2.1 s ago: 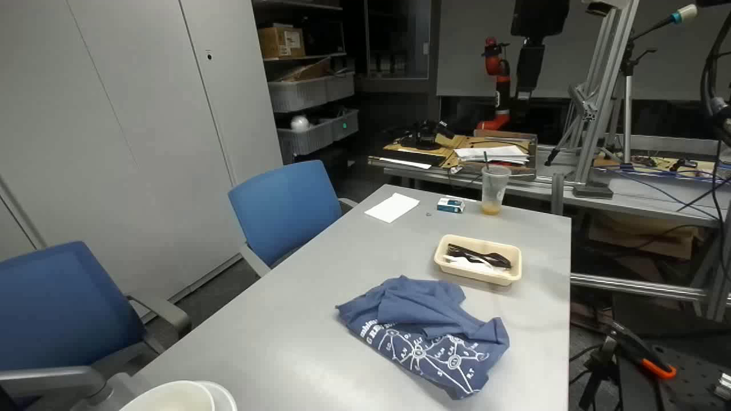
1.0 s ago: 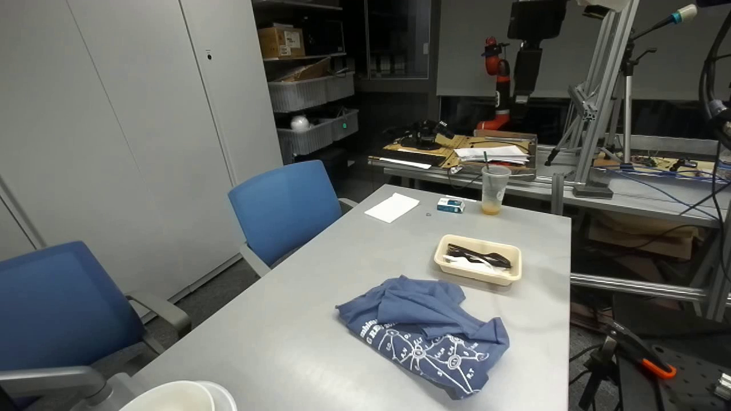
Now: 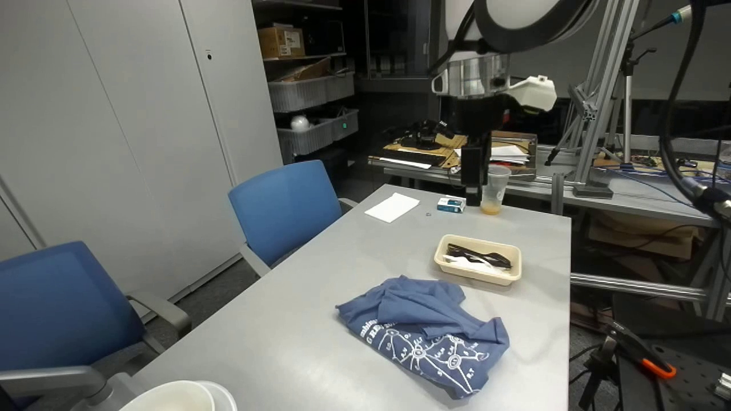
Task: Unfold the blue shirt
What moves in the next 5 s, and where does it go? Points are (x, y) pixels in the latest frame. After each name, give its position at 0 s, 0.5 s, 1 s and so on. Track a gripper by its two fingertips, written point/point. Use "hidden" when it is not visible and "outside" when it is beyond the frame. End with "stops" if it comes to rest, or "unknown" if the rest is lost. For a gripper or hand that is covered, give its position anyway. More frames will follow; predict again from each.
blue t-shirt: (425, 333) (425, 333) (425, 333) (425, 333) (425, 333) (425, 333) (425, 333) (422, 334) (419, 335) (411, 344) (397, 361)
gripper: (482, 184)/(474, 204) (497, 236)/(485, 260) (500, 250)/(488, 274) (498, 274)/(489, 301) (494, 296)/(491, 325) (491, 313)/(493, 343) (490, 322)/(491, 338) (484, 322)/(484, 323) (433, 309)/(433, 310) (370, 391)/(370, 393) outside

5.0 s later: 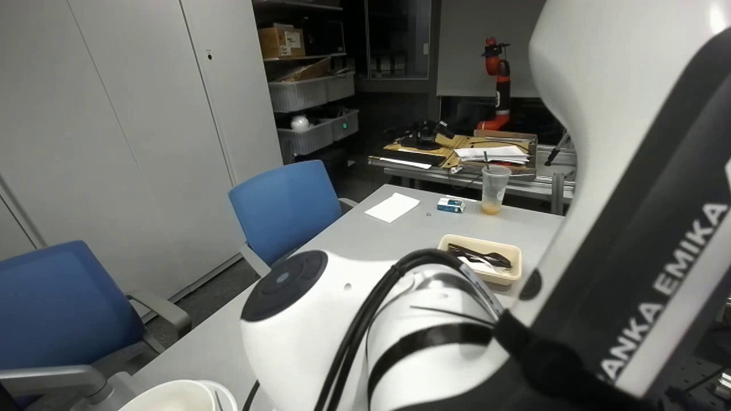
blue t-shirt: (397, 361) (392, 365) (392, 365) (392, 365) (392, 365) (391, 364) (385, 355) (381, 345) stops
gripper: outside outside (409, 389)/outside (395, 352)/(404, 397) (401, 331)/(396, 367) (407, 322)/(398, 352) (406, 306)/(394, 332) (403, 281)/(389, 305) (392, 280)/(378, 304) (367, 279)/(353, 306) (364, 298)/(352, 320)

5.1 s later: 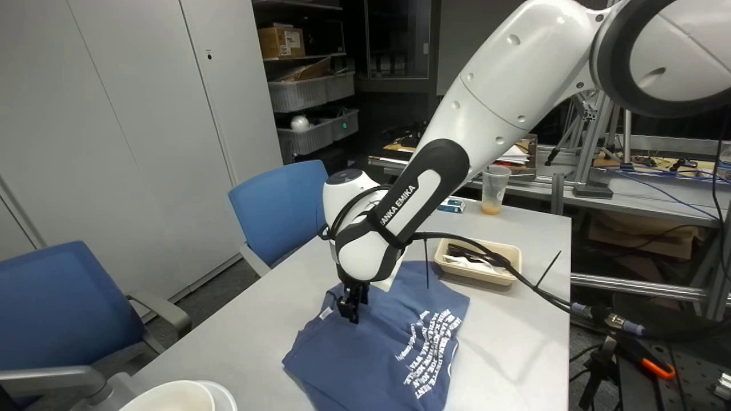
blue t-shirt: (379, 340) (379, 340) (377, 338) (376, 337) (377, 336) (381, 339) (407, 345) (425, 349) stops
gripper: (365, 302)/(356, 321) (360, 310)/(359, 312) (355, 305)/(355, 306) (357, 286)/(356, 287) (379, 262)/(379, 263) (435, 268)/(434, 269) (535, 319)/(535, 321) (584, 325)/(587, 350) (540, 294)/(546, 334) (497, 311)/(513, 346) (494, 321)/(512, 352)

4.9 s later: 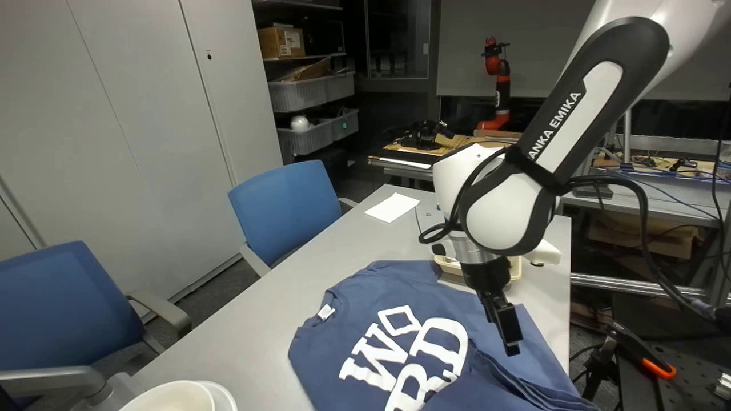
gripper: (495, 320)/(513, 351) (494, 332)/(513, 363) (480, 338)/(496, 370) (483, 351)/(490, 367) (477, 360)/(477, 361) outside outside outside outside (482, 388)/outside (483, 353)/(494, 398)

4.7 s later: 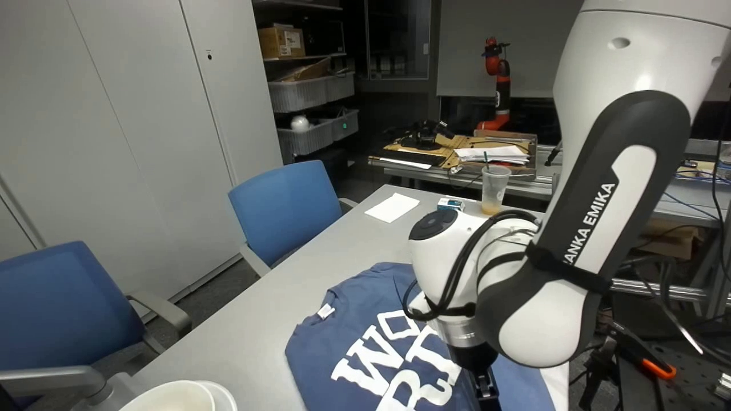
blue t-shirt: (416, 354) (416, 354) (416, 354) (416, 354) (416, 354) (416, 354) (416, 354) (420, 353) (428, 353) stops
gripper: (483, 375)/outside (482, 347)/(493, 392) (475, 348)/(489, 390) (471, 353)/(489, 389) (469, 352)/(490, 384) (471, 359)/(487, 382) (477, 370)/(479, 373) (503, 342)/(505, 345) (568, 315)/(570, 317) (607, 311)/(621, 322) (603, 301)/(643, 335)

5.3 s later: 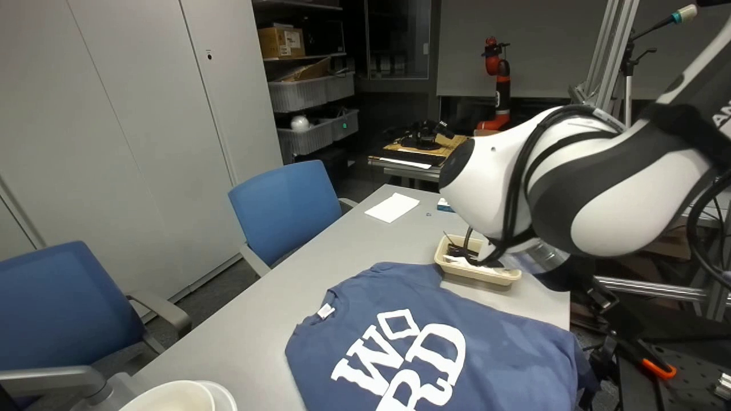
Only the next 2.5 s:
gripper: (589, 291)/(633, 331) (566, 246)/(603, 286) (546, 197)/(575, 236) (528, 164)/(548, 204) (546, 152)/(564, 192) (548, 152)/(566, 193)

